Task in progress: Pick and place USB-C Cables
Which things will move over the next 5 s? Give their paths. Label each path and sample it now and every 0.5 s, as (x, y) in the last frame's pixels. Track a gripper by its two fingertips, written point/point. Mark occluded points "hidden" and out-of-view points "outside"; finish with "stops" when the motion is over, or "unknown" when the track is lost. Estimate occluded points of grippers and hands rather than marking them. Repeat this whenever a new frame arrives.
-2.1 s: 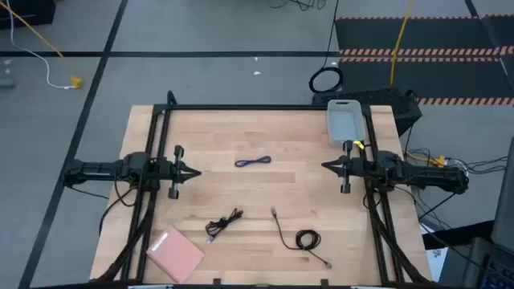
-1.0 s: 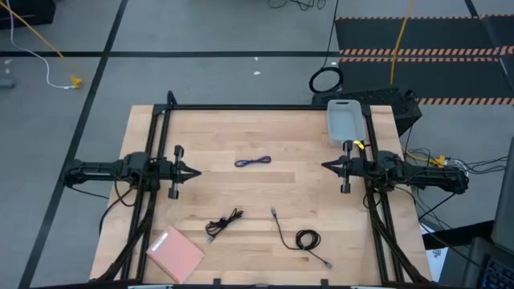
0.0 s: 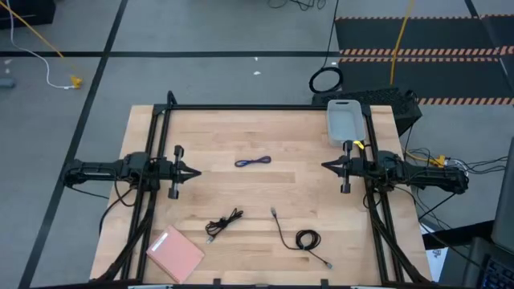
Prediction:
robot's left gripper: (201, 174)/(201, 175) (201, 174)/(201, 175) (201, 173)/(201, 174) (201, 173)/(201, 174) (201, 173)/(201, 174) (201, 170)/(201, 172) (183, 146)/(183, 147) (179, 130)/(179, 131) (186, 141)/(186, 142) (194, 144)/(193, 145) (203, 147)/(202, 148)
robot's right gripper: (321, 166)/(321, 166) (321, 165)/(321, 165) (327, 156)/(327, 156) (327, 146)/(327, 146) (322, 142)/(322, 142) (317, 146)/(317, 146) (313, 144)/(313, 144) (313, 143)/(313, 143) (313, 143)/(313, 143) (310, 147)/(310, 147) (308, 174)/(308, 174)

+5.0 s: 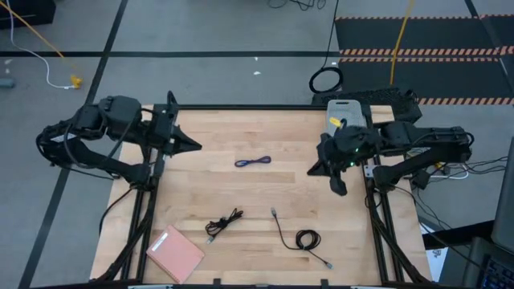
coiled black USB cable: (303, 238) (303, 238) (303, 238) (303, 238) (303, 238) (303, 238) (303, 238) (303, 239) (303, 239) (301, 238) (298, 225)
robot's right gripper: (308, 174)/(308, 174) (311, 190)/(311, 190) (312, 206)/(312, 206) (314, 228)/(314, 228) (319, 247)/(319, 247) (306, 248)/(305, 244) (303, 250)/(301, 242) (304, 253)/(303, 243) (305, 253)/(303, 242) (304, 250)/(304, 246) (302, 242)/(302, 241)

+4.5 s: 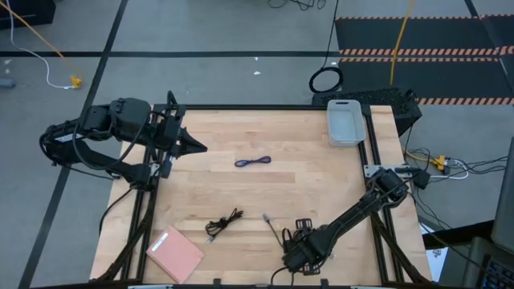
coiled black USB cable: (301, 238) (298, 225) (294, 209) (297, 181) (302, 163) (308, 142) (316, 116) (325, 100) (332, 100) (340, 100) (344, 105)
robot's left gripper: (207, 148)/(207, 150) (208, 149)/(208, 150) (212, 151)/(212, 153) (219, 156)/(219, 158) (226, 159)/(226, 160) (239, 164)/(239, 165) (242, 162)/(242, 164) (241, 172)/(241, 173) stops
robot's right gripper: (304, 250)/(304, 246) (302, 242)/(302, 241) (299, 221)/(299, 220) (300, 189)/(300, 188) (300, 174)/(299, 172) (298, 161)/(298, 160) (302, 135)/(302, 134) (320, 99)/(320, 98) (329, 92)/(330, 91) (339, 100)/(340, 99) (338, 108)/(339, 108)

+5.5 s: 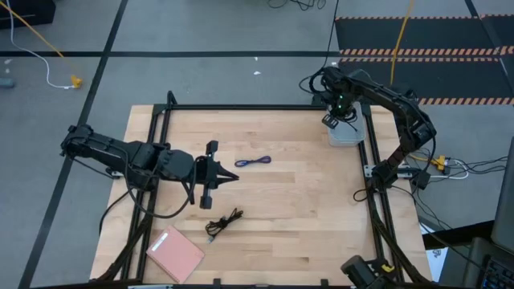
robot's right gripper: (339, 119)/(339, 118) (339, 119)/(340, 118) (338, 123)/(339, 123) (337, 125)/(338, 124) (337, 121)/(342, 117) (341, 109)/(348, 104) (340, 100)/(346, 94) (344, 100)/(349, 94) (343, 103)/(348, 97) stops

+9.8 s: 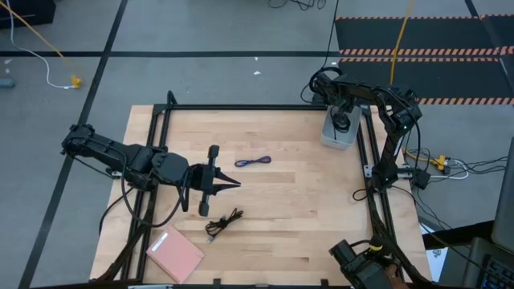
coiled black USB cable: (340, 122) (340, 122) (339, 123) (336, 123) (332, 125) (328, 127) (331, 128) (334, 126) stops
robot's right gripper: (353, 105)/(354, 104) (354, 106)/(356, 103) (353, 106)/(354, 106) (349, 107)/(349, 106) (342, 114)/(342, 114) (334, 118)/(334, 118) (341, 120)/(341, 120) (344, 119)/(345, 118) (335, 122)/(341, 118) (327, 152)/(330, 148) (324, 149)/(324, 149)

